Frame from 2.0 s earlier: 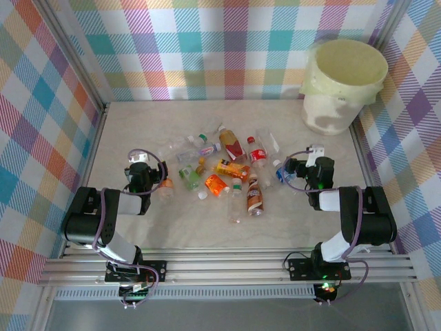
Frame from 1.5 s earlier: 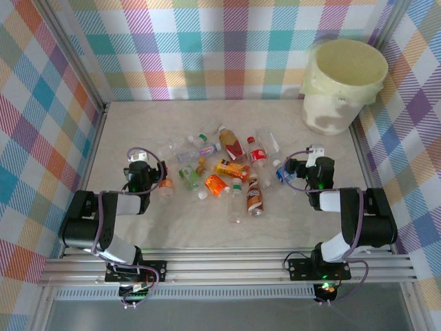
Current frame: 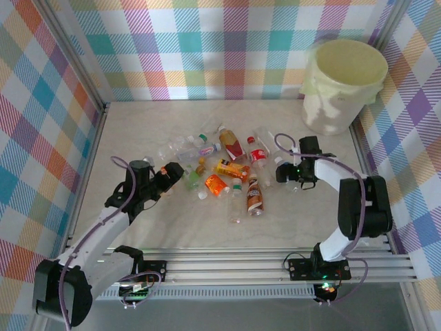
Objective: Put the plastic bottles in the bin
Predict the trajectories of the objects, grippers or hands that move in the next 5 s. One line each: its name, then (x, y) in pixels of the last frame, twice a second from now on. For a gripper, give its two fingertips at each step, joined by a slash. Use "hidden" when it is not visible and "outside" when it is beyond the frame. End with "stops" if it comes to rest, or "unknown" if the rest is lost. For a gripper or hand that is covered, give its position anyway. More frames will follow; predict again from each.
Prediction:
clear bottle with blue label: (287, 175) (293, 173) (301, 134) (311, 104) (322, 79) (333, 53) (331, 61) hidden hidden hidden hidden
white bin with yellow liner: (342, 85) (342, 85) (342, 85) (342, 85) (342, 85) (342, 85) (338, 88) stops
robot's left gripper: (166, 184)/(181, 170) (182, 173)/(198, 161) (196, 164)/(212, 153) (196, 166)/(211, 154) (191, 166)/(207, 153) (186, 169)/(202, 156) (186, 169)/(202, 156) (185, 171)/(202, 159) (176, 174)/(194, 162) (162, 184)/(183, 172) (151, 190)/(173, 179)
robot's right gripper: (280, 177)/(301, 177) (286, 177)/(299, 176) (289, 138)/(302, 140) (308, 63)/(321, 68) (338, 37)/(352, 44) (326, 54)/(340, 59) (320, 64)/(333, 70) (309, 61)/(327, 69) (312, 57)/(334, 65) (309, 80)/(330, 87) (283, 118)/(299, 125)

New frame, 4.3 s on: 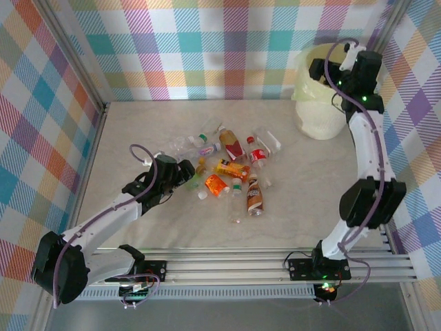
clear bottle with orange cap: (165, 185) (165, 185) (165, 185) (165, 185) (165, 185) (176, 160) (210, 146) (234, 138) (241, 140) (242, 139) (265, 116)
robot's left gripper: (168, 180)/(188, 167) (155, 189)/(177, 177) (157, 191)/(177, 183) (158, 196)/(176, 190) (159, 198)/(172, 194) (171, 175)/(184, 172) (213, 154)/(223, 155) (237, 154)/(246, 158) (241, 154)/(249, 158) (238, 152)/(249, 157) (220, 152)/(238, 158)
robot's right gripper: (316, 63)/(341, 68) (290, 108)/(306, 114) (283, 120)/(299, 127) (285, 119)/(300, 129) (283, 123)/(298, 129) (267, 128)/(282, 131) (245, 133)/(255, 131) (236, 137)/(242, 131) (237, 136)/(241, 133) (239, 134)/(244, 132) (261, 109)/(269, 109)

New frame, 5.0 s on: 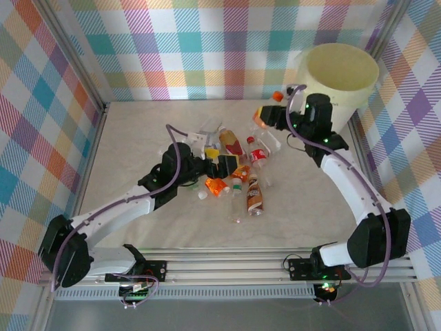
clear bottle with orange cap: (265, 116) (310, 70) hidden hidden hidden hidden hidden hidden hidden hidden hidden
clear bottle with green label: (191, 179) (191, 179) (191, 179) (191, 179) (191, 179) (191, 179) (191, 179) (190, 180) (190, 181) (194, 174) (202, 163)
robot's left gripper: (219, 152)/(238, 158) (191, 158)/(213, 160) (164, 171)/(187, 163) (155, 186)/(177, 173) (162, 190)/(183, 178) (168, 188)/(189, 176) (177, 188)/(197, 175) (179, 188)/(198, 176) (178, 190)/(196, 180) (183, 190)/(197, 184) (185, 171)/(197, 166)
robot's right gripper: (261, 109)/(270, 109) (309, 60)/(319, 63) (331, 47)/(341, 52) (329, 62)/(340, 67) (323, 64)/(339, 71) (324, 59)/(344, 68) (298, 98)/(317, 105) (267, 126)/(283, 131) (263, 128)/(280, 133) (263, 128)/(279, 133) (249, 128)/(264, 129)

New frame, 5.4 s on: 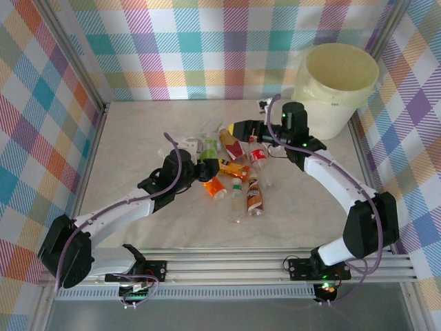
clear bottle with green label: (208, 153) (215, 150) (221, 147) (228, 144) (247, 131) (287, 90) (318, 58) hidden hidden hidden hidden
robot's left gripper: (205, 160)/(217, 161) (217, 152)/(228, 157) (223, 150)/(234, 155) (224, 148)/(239, 154) (216, 150)/(237, 157) (178, 158)/(203, 156) (162, 171)/(186, 165) (161, 173)/(185, 166) (163, 175)/(186, 167) (166, 178)/(189, 170) (174, 182)/(197, 173)
robot's right gripper: (230, 128)/(243, 127) (217, 131)/(228, 131) (219, 138)/(226, 138) (225, 136)/(233, 136) (243, 123)/(253, 124) (282, 81)/(295, 82) (325, 50)/(341, 51) (342, 52)/(354, 58) (339, 49)/(351, 60) (334, 55)/(351, 69) (321, 65)/(345, 76)

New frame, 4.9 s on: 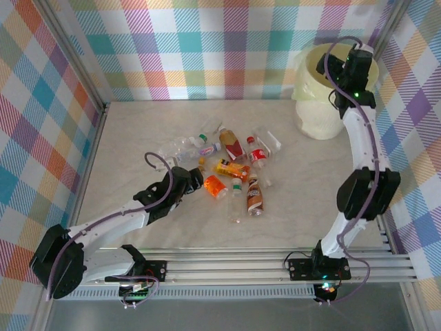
orange-label bottle with gold cap: (212, 184) (212, 184) hidden hidden hidden (210, 184) (204, 176) (201, 165) (211, 150) (225, 148) (235, 141)
robot's left gripper: (172, 182)/(195, 173) (186, 185)/(207, 175) (202, 189)/(221, 176) (208, 197)/(228, 185) (209, 198)/(225, 188) (211, 196)/(224, 188) (207, 194)/(218, 187) (199, 176)/(210, 172) (213, 162)/(222, 164) (224, 161)/(231, 164) (228, 160)/(234, 163)
robot's right gripper: (327, 59)/(350, 72) (293, 112)/(313, 118) (276, 132)/(292, 138) (275, 132)/(292, 138) (275, 132)/(293, 138) (274, 133)/(292, 139) (263, 138)/(280, 141) (252, 135)/(268, 137) (226, 133)/(237, 133) (216, 139)/(223, 138) (218, 142)/(223, 140)

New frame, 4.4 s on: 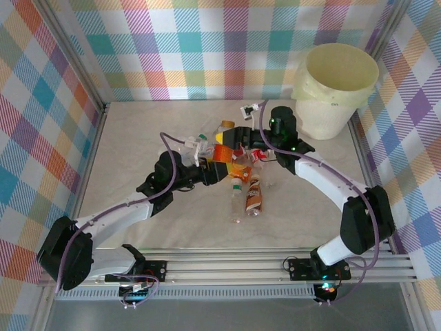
orange-label bottle with gold cap: (223, 149) (233, 143) (243, 136) (254, 130) (297, 89) (329, 66) (343, 66) hidden hidden hidden hidden
robot's left gripper: (223, 161)/(230, 164) (227, 160)/(234, 163) (225, 156)/(238, 161) (208, 156)/(225, 160) (193, 162)/(212, 164) (190, 166)/(209, 167) (188, 168)/(207, 166) (185, 170)/(205, 167) stops
robot's right gripper: (217, 137)/(225, 136) (218, 142)/(222, 140) (220, 137)/(226, 135) (249, 117)/(258, 118) (297, 71)/(307, 76) (341, 49)/(350, 58) (357, 56)/(366, 67) (354, 55)/(366, 70) (346, 54)/(364, 70) (322, 67)/(347, 76) (264, 129)/(286, 126)

